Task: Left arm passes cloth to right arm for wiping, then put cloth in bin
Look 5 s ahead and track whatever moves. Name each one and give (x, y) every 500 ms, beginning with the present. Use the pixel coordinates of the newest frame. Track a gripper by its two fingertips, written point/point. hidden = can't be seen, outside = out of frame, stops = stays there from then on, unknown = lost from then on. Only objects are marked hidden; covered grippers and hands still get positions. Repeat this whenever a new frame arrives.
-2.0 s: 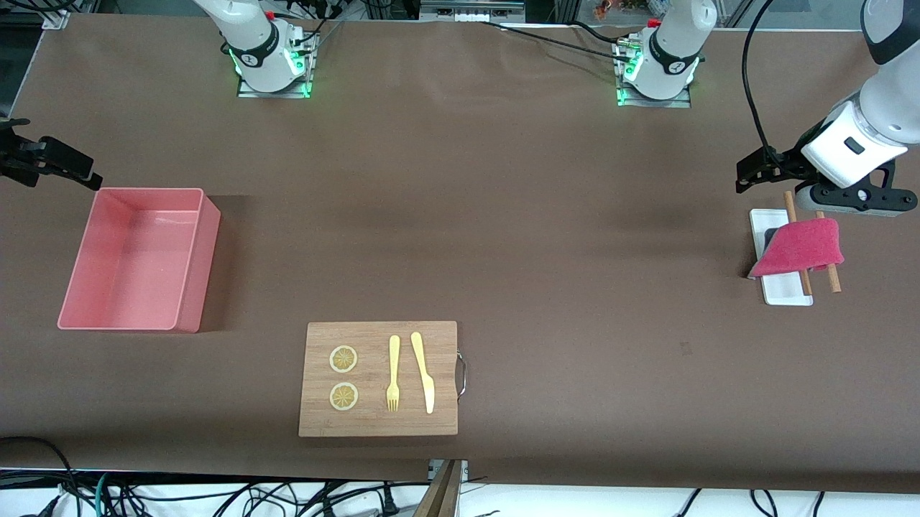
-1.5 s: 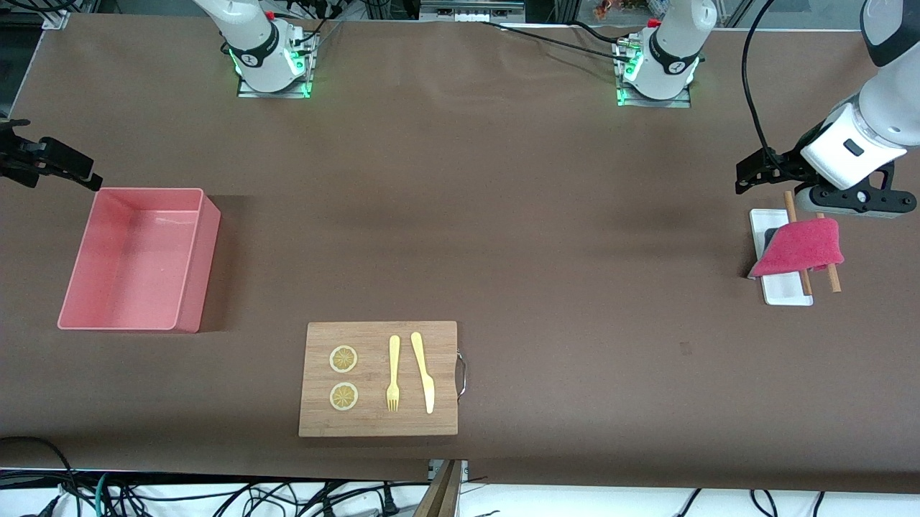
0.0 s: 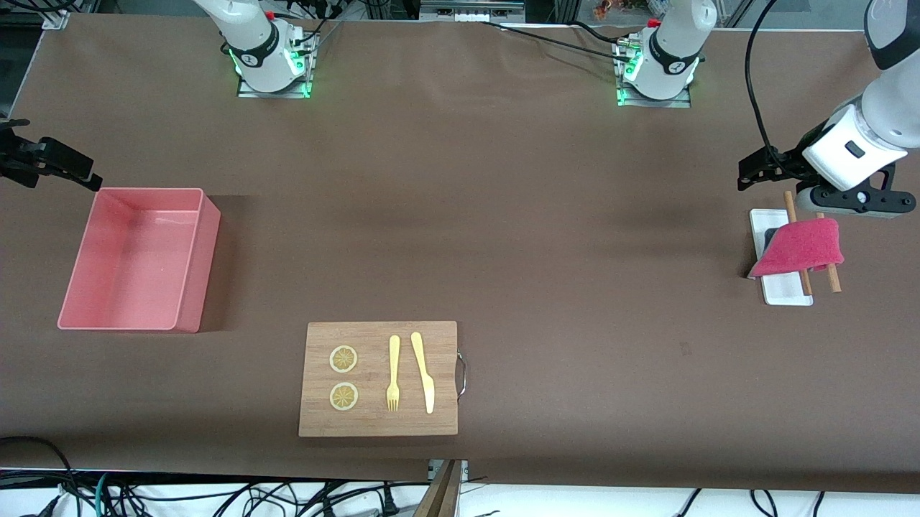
pink and grey cloth: (799, 248) (799, 248) (799, 248) (799, 248) (799, 248) (799, 248) (799, 248) (799, 248) (800, 248) (810, 246) (855, 235)
robot's left gripper: (741, 185)/(795, 191) (770, 189)/(822, 200) (840, 196)/(881, 218) (871, 214)/(897, 244) (869, 217)/(888, 251) (849, 228)/(867, 264) (826, 234)/(842, 269) (819, 237)/(831, 266) (824, 252)/(825, 255) (851, 252)/(852, 254) outside
robot's right gripper: (38, 182)/(96, 186) (38, 182)/(96, 186) (38, 183)/(96, 186) (38, 183)/(96, 186) (38, 183)/(96, 186) (38, 183)/(96, 186) (39, 183)/(97, 186) (44, 184)/(103, 186) (45, 186)/(104, 189) (65, 200)/(121, 201) (88, 214)/(141, 218)

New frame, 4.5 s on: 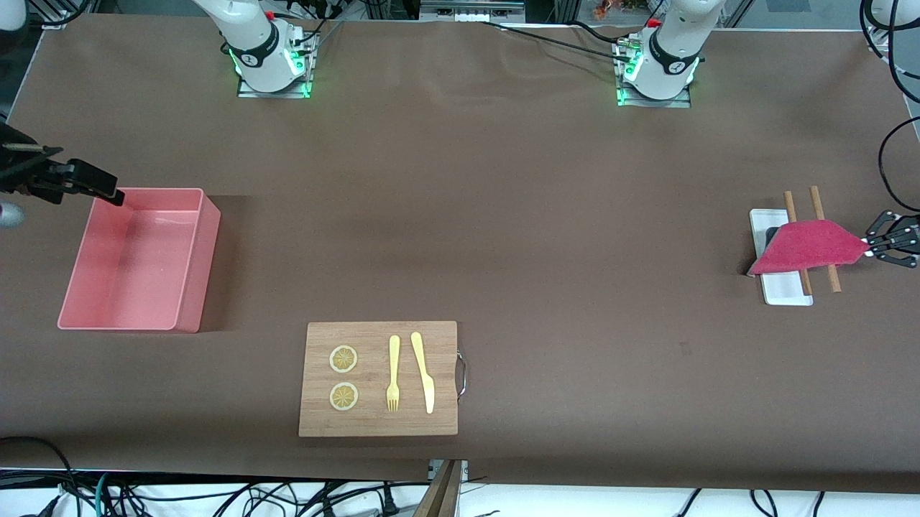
pink and grey cloth: (806, 247) (852, 236) (857, 242) (819, 267) (730, 278) (631, 288) (535, 279) (511, 284) (502, 278) (492, 267) (492, 264)
robot's left gripper: (847, 253)/(848, 254) (917, 227)/(917, 228) (917, 225)/(918, 226) (854, 238)/(855, 239) (752, 247)/(753, 247) (641, 255)/(642, 255) (529, 258)/(530, 258) (505, 256)/(505, 255) (496, 250)/(497, 249) (475, 235)/(476, 234) (476, 234)/(477, 234)
robot's right gripper: (62, 198)/(118, 200) (86, 214)/(140, 217) (174, 227)/(210, 247) (277, 244)/(305, 274) (354, 259)/(374, 295) (407, 269)/(419, 307) (447, 270)/(454, 308) (464, 260)/(471, 297) (474, 258)/(480, 295) (482, 260)/(487, 292) (486, 279)/(487, 282)

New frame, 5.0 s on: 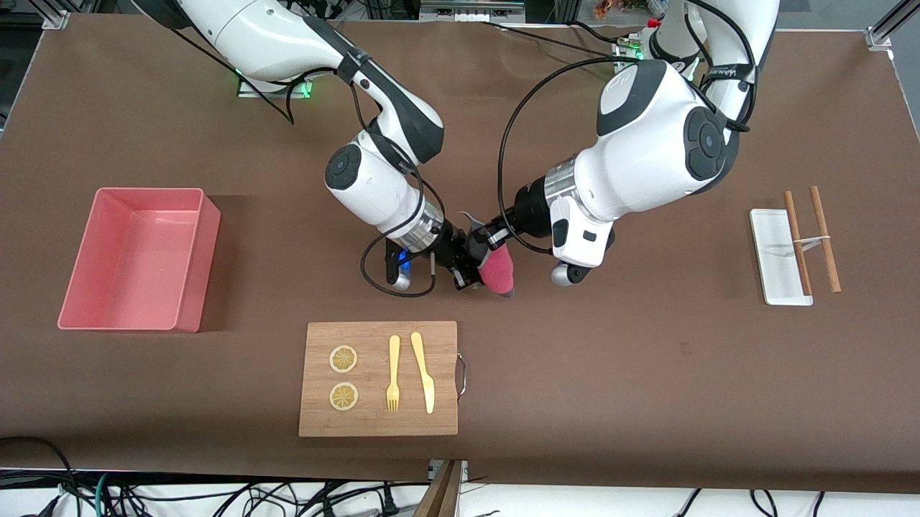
pink and grey cloth: (492, 264) (487, 266) (485, 263) (483, 261) (434, 261) (371, 263) (308, 264) (333, 266) (372, 269) (388, 268) (392, 265)
robot's left gripper: (476, 234)/(477, 233) (475, 236)/(479, 233) (495, 254)/(521, 228) (567, 260)/(597, 231) (643, 248)/(685, 233) (694, 241)/(746, 241) (756, 228)/(811, 235) (746, 184)/(803, 194) (740, 173)/(795, 183) stops
robot's right gripper: (486, 280)/(486, 281) (485, 282)/(485, 283) (485, 281)/(485, 282) (470, 242)/(470, 243) (417, 230)/(418, 230) (328, 255)/(329, 256) (253, 266)/(254, 266) (289, 264)/(290, 264) (372, 264)/(373, 264) (432, 258)/(432, 258) (383, 254)/(383, 254)

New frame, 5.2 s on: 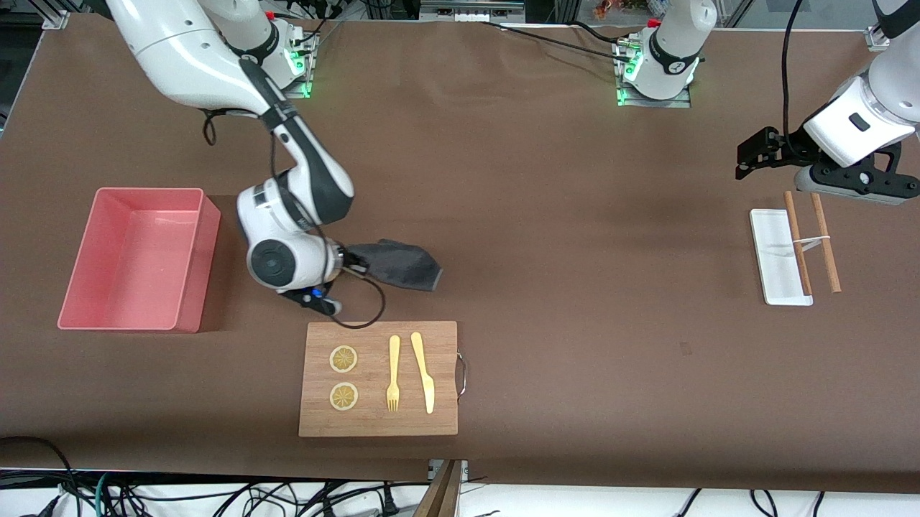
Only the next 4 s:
pink and grey cloth: (394, 264) (309, 267) (226, 234) (155, 213) (139, 235) (160, 250) stops
robot's right gripper: (347, 258)/(347, 259) (266, 265)/(267, 266) (188, 220)/(189, 220) (80, 192)/(81, 192) (93, 219)/(94, 219) (128, 250)/(131, 250) (98, 256)/(132, 253) (78, 220)/(128, 219) (45, 190)/(104, 185)

